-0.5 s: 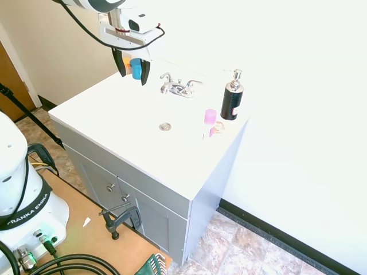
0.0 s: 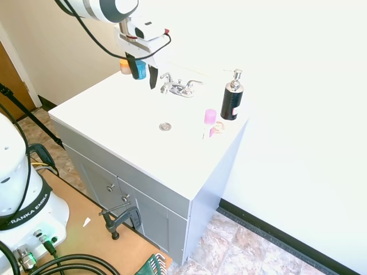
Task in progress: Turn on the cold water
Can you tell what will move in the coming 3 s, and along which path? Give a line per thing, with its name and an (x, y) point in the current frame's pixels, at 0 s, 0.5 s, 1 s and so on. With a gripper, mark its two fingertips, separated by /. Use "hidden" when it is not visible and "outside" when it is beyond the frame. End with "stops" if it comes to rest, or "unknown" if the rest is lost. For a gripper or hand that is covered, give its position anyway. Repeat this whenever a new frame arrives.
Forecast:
robot gripper with black fingers: (136, 78)/(152, 89) (158, 79)/(172, 90) (180, 80)/(192, 91) (201, 82)/(210, 92) (197, 88)/(207, 98) (193, 89)/(205, 99) (192, 88)/(205, 99)

